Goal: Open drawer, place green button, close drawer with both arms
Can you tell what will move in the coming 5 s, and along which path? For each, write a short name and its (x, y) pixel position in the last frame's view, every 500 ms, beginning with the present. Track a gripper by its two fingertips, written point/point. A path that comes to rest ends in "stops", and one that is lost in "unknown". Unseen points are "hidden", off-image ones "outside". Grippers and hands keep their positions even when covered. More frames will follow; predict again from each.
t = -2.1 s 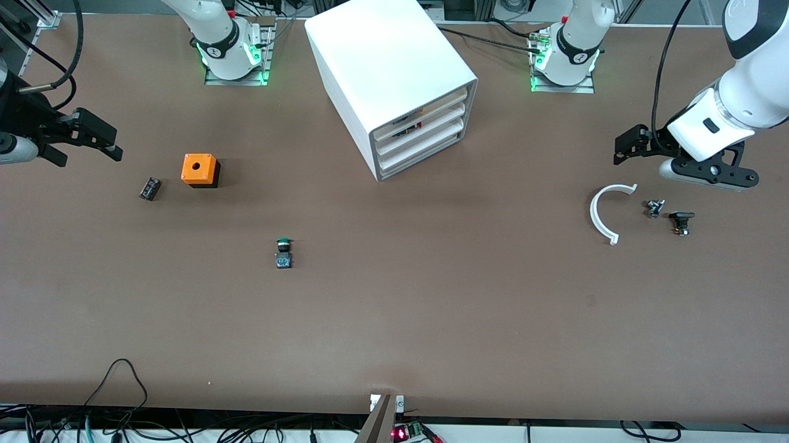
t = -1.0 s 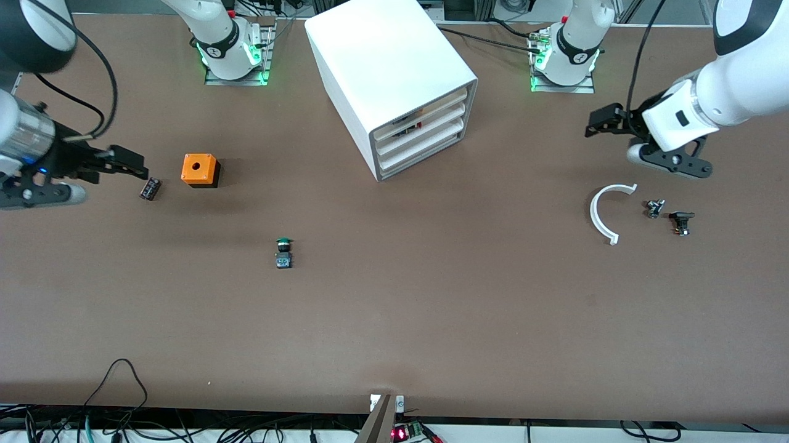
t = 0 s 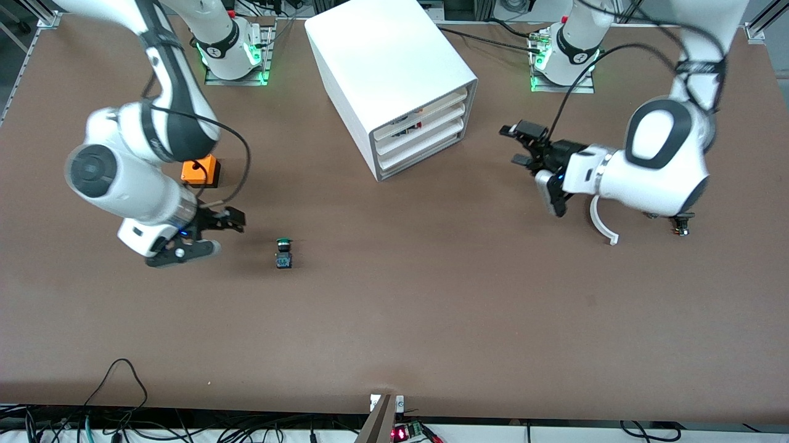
green push button: (284, 253) (284, 253) (284, 253) (284, 253) (284, 254) (285, 255) (296, 249) (311, 243) (354, 228) (390, 209) (410, 206)
white drawer: (399, 122) (399, 122) (399, 122) (399, 122) (400, 123) (402, 125) (420, 149) (437, 171) stops
robot's left gripper: (502, 129)/(514, 155) (470, 153)/(475, 174) (446, 151)/(449, 164) (439, 136)/(441, 146) (430, 131)/(430, 134) (433, 139)/(433, 141) (463, 182)/(464, 184) (469, 188)/(472, 198) (503, 169)/(522, 186) (524, 162)/(558, 178) (534, 158)/(578, 173)
robot's right gripper: (198, 236)/(237, 228) (239, 257)/(273, 249) (262, 258)/(294, 253) (268, 257)/(290, 255) (273, 257)/(287, 256) (275, 257)/(288, 257) (278, 249)/(292, 253) (302, 239)/(315, 248) (345, 222)/(357, 233) (386, 204)/(396, 215) (419, 202)/(427, 213)

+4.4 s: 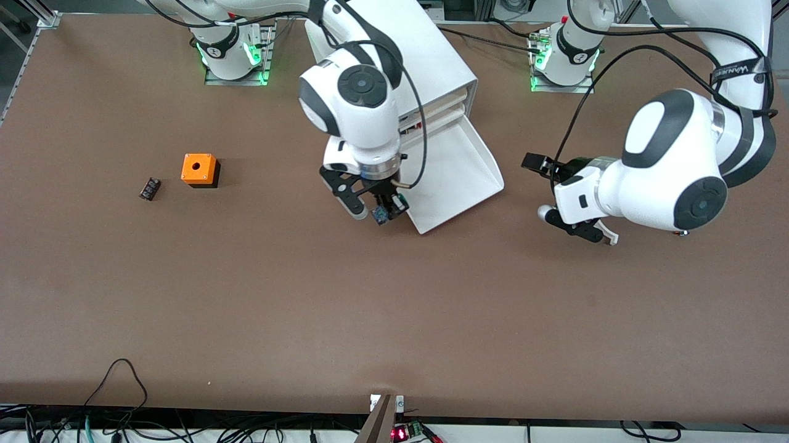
green push button: (388, 209) (408, 206) (428, 203) (441, 203) stops
robot's left gripper: (524, 162)/(557, 178) (532, 158)/(575, 173) (549, 156)/(595, 170) (546, 155)/(593, 170) (546, 160)/(593, 174) (544, 165)/(592, 175) (513, 201)/(558, 203) (460, 221)/(498, 216) (453, 229)/(486, 222) (440, 216)/(471, 209) (441, 223)/(472, 214)
robot's right gripper: (382, 205)/(392, 217) (417, 201)/(425, 213) (431, 201)/(438, 212) (434, 195)/(444, 209) (422, 204)/(441, 230) (364, 229)/(390, 255) (269, 251)/(304, 267) (190, 254)/(229, 259) (139, 231)/(182, 230) (116, 196)/(161, 193) (97, 173)/(144, 170)

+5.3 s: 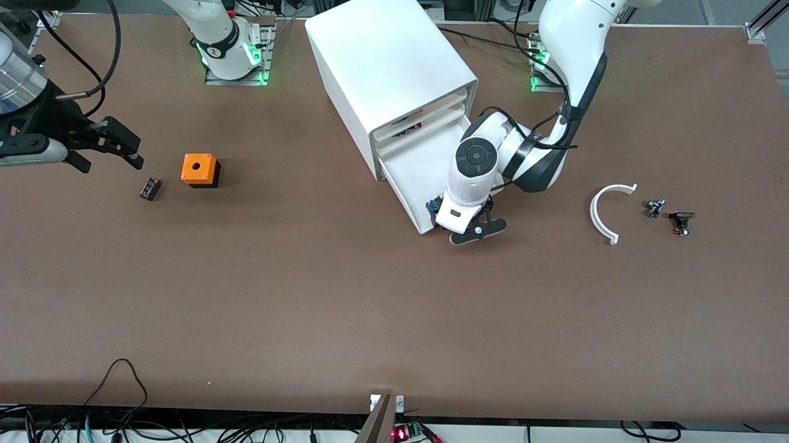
green push button: (441, 203) (441, 203) (441, 203) (439, 202) (428, 184) (417, 166) hidden hidden hidden hidden (404, 148)
white drawer: (438, 174) (438, 174) (438, 174) (436, 172) (425, 156) (412, 137) (407, 131) (402, 125) stops
robot's left gripper: (442, 225)/(472, 216) (443, 224)/(472, 214) (443, 227)/(472, 217) (444, 229)/(473, 218) (430, 211)/(460, 201) (417, 188)/(446, 178) (411, 173)/(440, 164) (409, 169)/(438, 161) (407, 167)/(437, 158) (413, 169)/(444, 161) (456, 184)/(494, 182)
robot's right gripper: (91, 169)/(139, 166) (77, 170)/(128, 167) (68, 168)/(119, 166) (65, 168)/(117, 166) (65, 168)/(117, 166) (65, 169)/(117, 166) (65, 169)/(117, 166) (69, 157)/(121, 154) stops

